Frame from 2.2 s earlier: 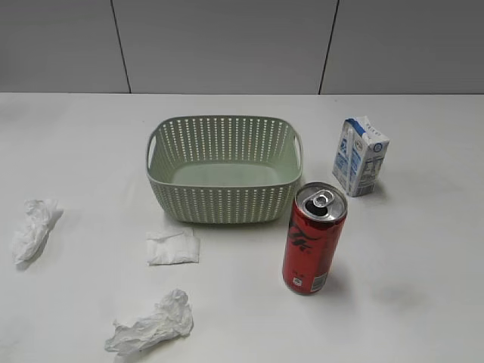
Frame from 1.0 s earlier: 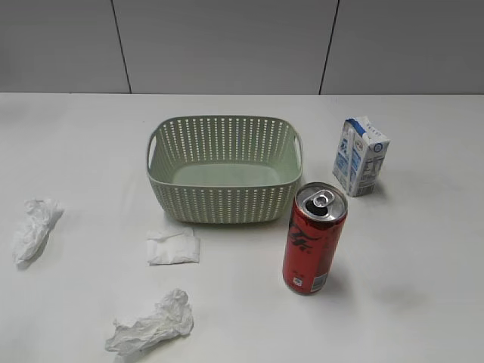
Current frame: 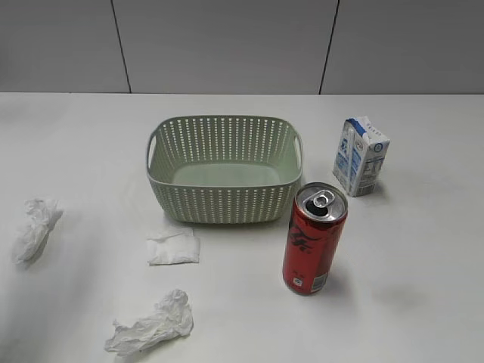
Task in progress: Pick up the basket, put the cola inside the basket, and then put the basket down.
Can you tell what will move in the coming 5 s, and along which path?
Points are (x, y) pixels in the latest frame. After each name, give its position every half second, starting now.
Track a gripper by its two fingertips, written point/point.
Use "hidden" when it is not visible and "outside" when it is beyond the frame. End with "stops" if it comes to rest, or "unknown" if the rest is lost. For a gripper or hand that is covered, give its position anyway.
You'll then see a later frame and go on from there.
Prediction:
green perforated plastic basket: (225, 169) (225, 169) (225, 169) (225, 169) (225, 169) (225, 169) (225, 168) (204, 154) (188, 142) (191, 141) (201, 144)
robot's left gripper: outside (43, 81)/(88, 89) (117, 110)/(157, 116) (134, 151)/(171, 156) (138, 166)/(175, 170) (150, 171)/(166, 172) (161, 170)/(161, 170) (142, 156)/(142, 156) (118, 144)/(118, 144) (124, 143)/(124, 143) (139, 147)/(139, 147)
robot's right gripper: outside outside outside outside outside outside outside outside outside (401, 203)/(451, 188) (285, 208)/(343, 193)

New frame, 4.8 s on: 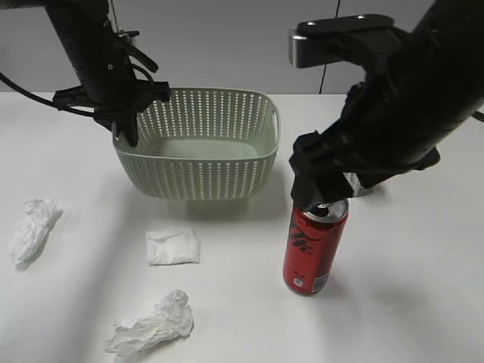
green perforated plastic basket: (197, 143) (205, 147) (205, 147) (207, 146) (211, 143) (232, 153) (238, 157) (237, 158) (239, 159) (242, 156) (245, 151)
red cola can: (314, 237) (314, 237) (315, 238) (322, 222) (317, 106) (289, 96) (270, 124) (262, 137) (261, 140) (263, 134) (264, 127)
robot's left gripper: (134, 145)/(134, 145) (140, 147)/(140, 147) (141, 147)/(141, 147) (142, 146)/(142, 146) (147, 146)/(147, 146) (166, 150)/(166, 150) (173, 152)/(173, 152) (172, 151)/(172, 151) (175, 152)/(175, 152) (175, 156)/(175, 156) (177, 153)/(177, 153)
robot's right gripper: (298, 202)/(355, 186) (287, 213)/(345, 198) (286, 237)/(339, 221) (303, 243)/(344, 228) (291, 82)/(340, 72) (263, 77)/(304, 60) (244, 126)/(276, 105) (236, 134)/(273, 111) (218, 53)/(265, 32) (337, 18)/(382, 12) outside

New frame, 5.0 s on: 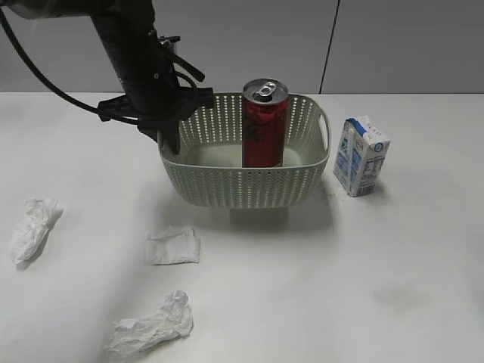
green perforated plastic basket: (245, 150) (246, 149) (252, 150) (262, 165) (261, 171) stops
red cola can: (265, 126) (265, 126) (271, 129) (281, 147) (279, 157) (272, 157) stops
robot's left gripper: (177, 152)/(177, 152) (178, 151)/(178, 151) (181, 154)/(181, 154) (193, 172)/(193, 172) (187, 167)/(204, 166) (153, 142)/(192, 138) (55, 59)/(95, 53) outside outside outside outside

